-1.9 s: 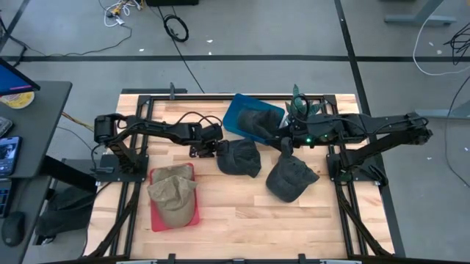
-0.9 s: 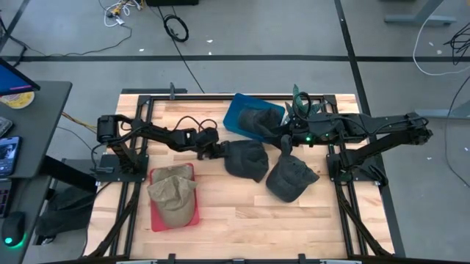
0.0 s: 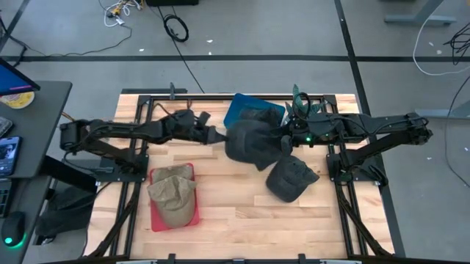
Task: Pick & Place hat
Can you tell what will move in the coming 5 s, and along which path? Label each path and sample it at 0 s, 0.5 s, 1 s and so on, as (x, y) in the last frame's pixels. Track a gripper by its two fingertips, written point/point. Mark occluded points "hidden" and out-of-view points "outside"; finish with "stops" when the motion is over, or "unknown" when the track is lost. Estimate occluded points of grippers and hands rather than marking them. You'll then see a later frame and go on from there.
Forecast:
dark gray baseball cap: (253, 143) (245, 115) (243, 114) (242, 114) (241, 114) (241, 115) (241, 116) (244, 120) (249, 114) stops
robot's left gripper: (229, 140)/(229, 140) (216, 118)/(216, 118) (210, 115)/(210, 115) (210, 117)/(210, 117) (210, 117)/(210, 117) (210, 117)/(210, 117) (211, 116)/(210, 116) (211, 114)/(211, 115) (210, 110)/(212, 112) stops
robot's right gripper: (263, 139)/(270, 132) (280, 125)/(286, 122) (280, 120)/(283, 115) (265, 117)/(261, 113) (274, 116)/(260, 111) (268, 119)/(258, 116) (256, 119)/(253, 117) (258, 116)/(258, 116) (255, 99)/(255, 100) (249, 90)/(249, 90) (246, 89)/(246, 89)

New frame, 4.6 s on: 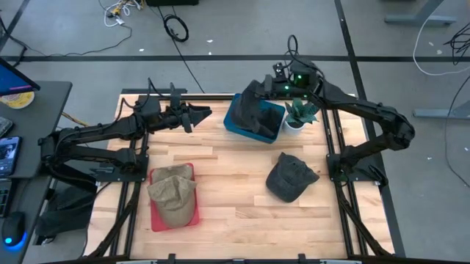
dark gray baseball cap: (248, 109) (248, 111) (248, 112) (250, 114) (252, 117) stops
robot's right gripper: (248, 89)/(248, 89) (246, 90)/(246, 90) (247, 94)/(247, 94) (251, 97)/(251, 97) (257, 102)/(257, 102) (263, 111)/(263, 111) (263, 112)/(266, 112) (258, 114)/(268, 113) (264, 112)/(272, 107) (265, 100)/(271, 93) (281, 105)/(286, 99)

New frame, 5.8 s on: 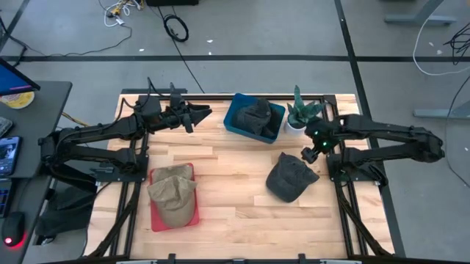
dark gray baseball cap: (291, 177) (291, 177) (291, 177) (290, 179) (288, 179) (282, 169) (273, 153) (263, 140) (261, 119) (258, 99) (255, 87)
robot's right gripper: (303, 158)/(313, 151) (296, 165)/(308, 161) (295, 165)/(306, 162) (296, 166)/(305, 165) (293, 168)/(293, 167) (282, 160)/(282, 160) (277, 144)/(277, 144) (272, 132)/(272, 132) (277, 106)/(277, 106) (275, 79)/(275, 79) (257, 82)/(257, 82)

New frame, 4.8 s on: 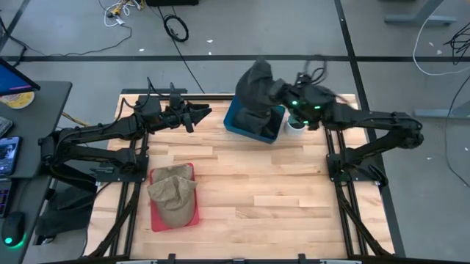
dark gray baseball cap: (257, 87) (253, 87) (248, 88) (242, 85) (235, 78) (232, 84) (230, 91) (227, 98) (231, 110) stops
robot's left gripper: (209, 106)/(211, 109) (211, 110)/(212, 115) (212, 115)/(212, 119) (208, 99)/(208, 99) (205, 92)/(204, 91) (208, 96)/(208, 97) (206, 93)/(206, 93) (207, 102)/(207, 102) (205, 111)/(205, 111) stops
robot's right gripper: (265, 77)/(266, 77) (250, 88)/(250, 88) (246, 91)/(246, 91) (255, 72)/(255, 72) (251, 70)/(251, 70) (248, 74)/(248, 74) (244, 80)/(244, 80) (238, 103)/(236, 101) (256, 110)/(253, 102) (266, 115)/(258, 104) (261, 119)/(246, 106)

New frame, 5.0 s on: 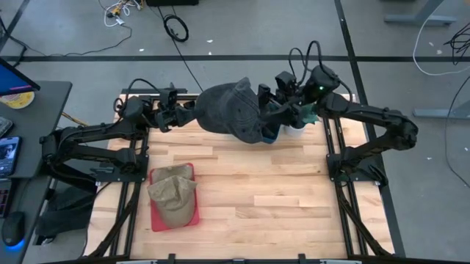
dark gray baseball cap: (231, 111) (231, 107) (230, 103) (232, 105) (243, 115) (253, 111) (245, 95) (243, 104) (246, 106) stops
robot's right gripper: (261, 119)/(246, 106) (262, 123)/(247, 112) (263, 131)/(248, 121) (255, 124)/(251, 121) (253, 118)/(252, 117) (247, 90)/(247, 90) (241, 83)/(241, 83) (237, 91)/(238, 91) (243, 91)/(243, 91) (240, 96)/(240, 96) (239, 103)/(240, 103)

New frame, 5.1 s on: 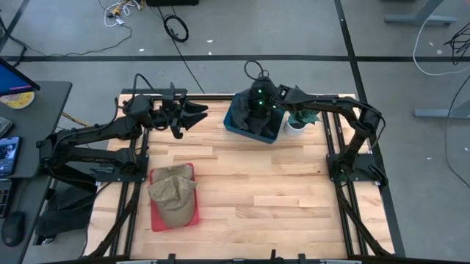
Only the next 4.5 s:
robot's left gripper: (208, 108)/(207, 114) (208, 108)/(207, 114) (208, 108)/(207, 114) (208, 108)/(207, 115) (208, 108)/(207, 115) (208, 108)/(207, 115) (208, 107)/(207, 114) (207, 105)/(208, 112) (209, 117)/(209, 121) (203, 133)/(203, 133)
robot's right gripper: (242, 106)/(242, 106) (255, 114)/(256, 114) (257, 119)/(257, 119) (259, 119)/(262, 119) (255, 115)/(266, 114) (261, 120)/(266, 111) (270, 107)/(276, 97) (284, 132)/(287, 121) (291, 140)/(291, 137) (293, 144)/(293, 143)

